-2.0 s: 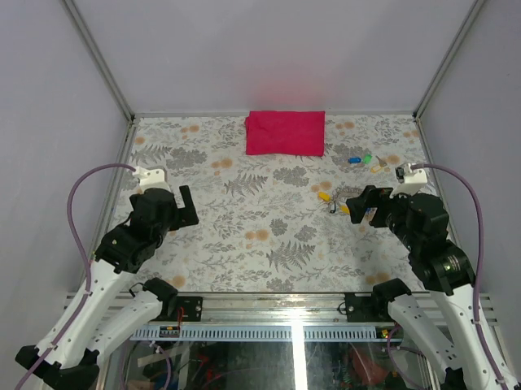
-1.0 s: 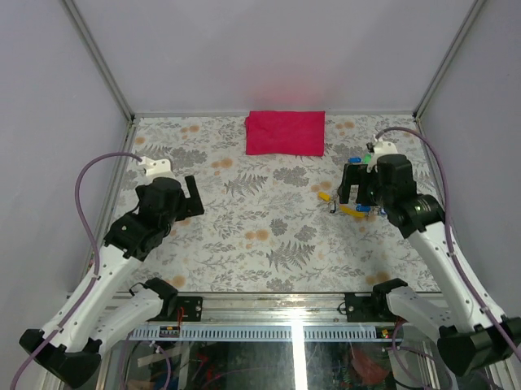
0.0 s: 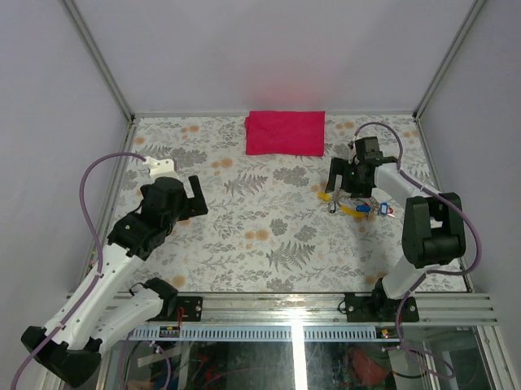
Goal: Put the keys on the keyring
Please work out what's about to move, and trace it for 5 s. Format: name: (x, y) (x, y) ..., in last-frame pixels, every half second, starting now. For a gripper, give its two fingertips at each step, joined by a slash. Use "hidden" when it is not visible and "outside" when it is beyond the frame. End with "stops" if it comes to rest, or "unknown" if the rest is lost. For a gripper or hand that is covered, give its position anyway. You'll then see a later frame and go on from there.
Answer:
large keyring with yellow grip and colored tags: (352, 202) (352, 203) (344, 213) (328, 231) (320, 236) (320, 236) (320, 236) (320, 237) (322, 250) (295, 247) (274, 244)
robot's left gripper: (172, 204)/(203, 198) (173, 204)/(203, 198) (174, 203)/(204, 197) (174, 203)/(205, 197) (174, 203)/(205, 197) (176, 203)/(206, 198) (176, 203)/(207, 197) (176, 203)/(207, 197) (176, 203)/(207, 197) (176, 203)/(207, 197) (190, 210)/(218, 203)
robot's right gripper: (327, 192)/(351, 196) (326, 199)/(349, 205) (317, 213)/(341, 217) (288, 242)/(311, 240) (261, 238)/(283, 230) (294, 244)/(318, 235) (292, 248)/(315, 240) (303, 251)/(321, 245) (303, 250)/(307, 249) (261, 239)/(264, 239) (273, 226)/(286, 223)

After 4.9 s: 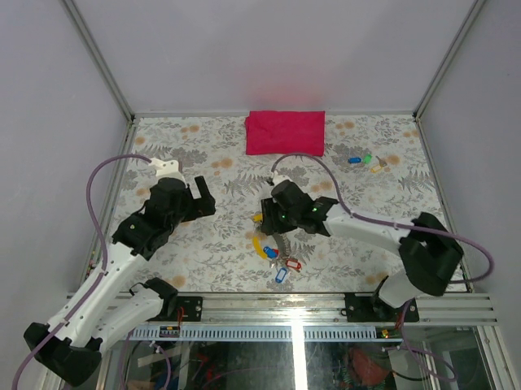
large keyring with yellow grip and colored tags: (274, 244) (274, 244) (274, 244) (274, 244) (272, 243) (260, 245) (264, 242) (269, 236) stops
robot's left gripper: (184, 205)/(213, 199) (222, 234)/(246, 228) (248, 244)/(270, 239) (251, 246)/(265, 242) (249, 242)/(254, 241) (242, 236)/(246, 237) (252, 233)/(255, 234) (248, 224)/(254, 226) (247, 228)/(260, 231) (248, 230)/(262, 234) (255, 234)/(260, 235)
robot's right gripper: (264, 230)/(276, 226) (315, 231)/(328, 231) (317, 239)/(330, 239) (318, 242)/(330, 242) (318, 242)/(330, 242) (311, 245)/(323, 244) (308, 248)/(319, 247) stops

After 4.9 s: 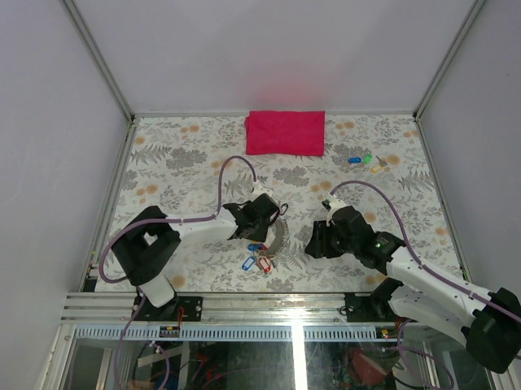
large keyring with yellow grip and colored tags: (270, 236) (271, 236) (271, 232) (268, 228) (269, 230) (271, 226) (273, 222) (275, 218) (276, 217) (277, 216) (271, 221)
robot's left gripper: (254, 233)/(261, 235) (255, 234)/(259, 235) (256, 224)/(260, 225) (253, 220)/(256, 221) (255, 222)/(259, 223) (256, 221)/(260, 222) (252, 213)/(264, 218) (254, 201)/(270, 208) (261, 197)/(271, 201) (267, 200)/(271, 202) (262, 201)/(265, 203)
robot's right gripper: (306, 251)/(317, 249) (306, 250)/(317, 249) (304, 242)/(318, 241) (294, 229)/(306, 231) (277, 229)/(286, 233) (276, 229)/(277, 229) (279, 225)/(280, 225) (283, 217)/(284, 217) (285, 217)/(286, 217) (284, 219)/(285, 219) (285, 215)/(298, 208)

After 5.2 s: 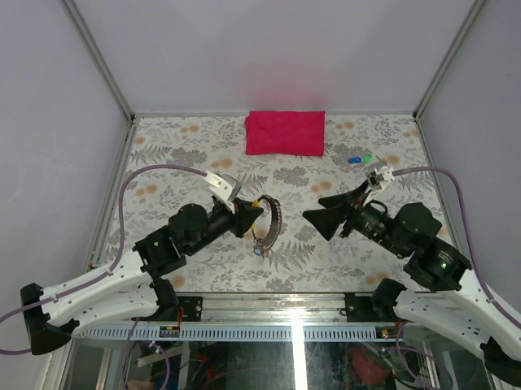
large keyring with yellow grip and colored tags: (265, 225) (267, 252) (269, 245) (263, 239) (252, 234) (247, 237) stops
robot's left gripper: (259, 206)/(262, 208) (269, 228)/(270, 233) (275, 220)/(276, 225) (268, 219)/(269, 224) (254, 208)/(255, 213) (251, 213)/(252, 218) stops
robot's right gripper: (303, 212)/(318, 200) (310, 223)/(326, 205) (318, 232)/(327, 215) (306, 234)/(309, 222) (283, 239)/(284, 230) (266, 242)/(268, 234) (259, 240)/(261, 232) (258, 240)/(259, 233) (257, 241)/(258, 233) stops

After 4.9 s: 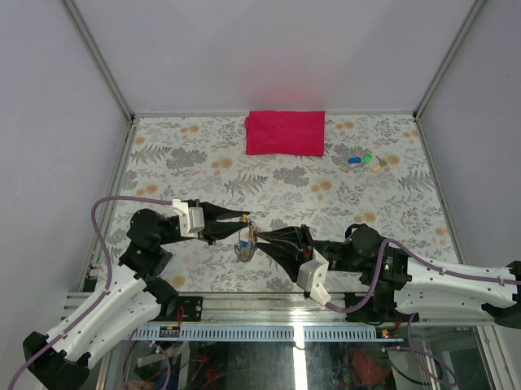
large keyring with yellow grip and colored tags: (246, 239) (246, 239) (246, 239) (248, 239) (248, 240) (247, 243) (247, 244) (252, 239) (257, 234) (266, 227) (278, 218)
robot's left gripper: (251, 215)/(252, 220) (251, 215)/(252, 220) (251, 214)/(252, 220) (252, 214)/(253, 219) (252, 215)/(253, 220) (253, 220)/(254, 225) (255, 222)/(255, 227) (253, 215)/(254, 226) (242, 201)/(247, 219) (229, 190)/(234, 207) (242, 190)/(244, 201)
robot's right gripper: (256, 244)/(257, 236) (254, 244)/(255, 236) (255, 241)/(255, 240) (257, 235)/(258, 233) (260, 237)/(260, 237) (260, 243)/(260, 243) (257, 242)/(257, 242) (261, 231)/(261, 231) (263, 220)/(263, 220) (272, 204)/(272, 204) (278, 199)/(278, 199)

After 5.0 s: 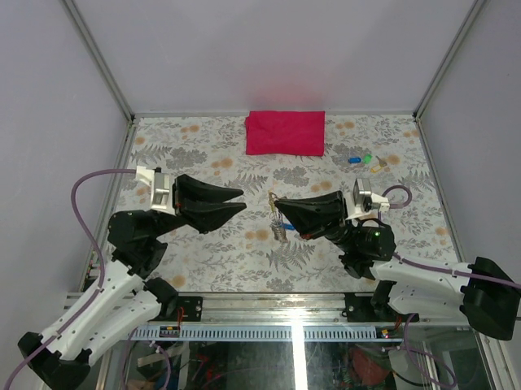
large keyring with yellow grip and colored tags: (278, 218) (265, 219) (269, 236) (267, 225) (265, 237) (265, 241) (266, 245) (264, 245) (260, 238) (259, 234) (258, 232)
robot's left gripper: (243, 191)/(245, 201) (257, 203)/(257, 210) (260, 204)/(260, 211) (264, 205)/(264, 212) (266, 209)/(266, 210) (264, 210)/(264, 211) (270, 221)/(270, 221) (259, 226)/(259, 227) (256, 218)/(257, 218) stops
robot's right gripper: (278, 200)/(278, 200) (271, 205)/(271, 205) (270, 208)/(270, 208) (270, 209)/(270, 209) (269, 210)/(269, 210) (283, 226)/(286, 210) (283, 235)/(287, 222) (308, 197)/(317, 192) (340, 170)/(353, 174) (346, 152)/(359, 157) (343, 151)/(355, 149)

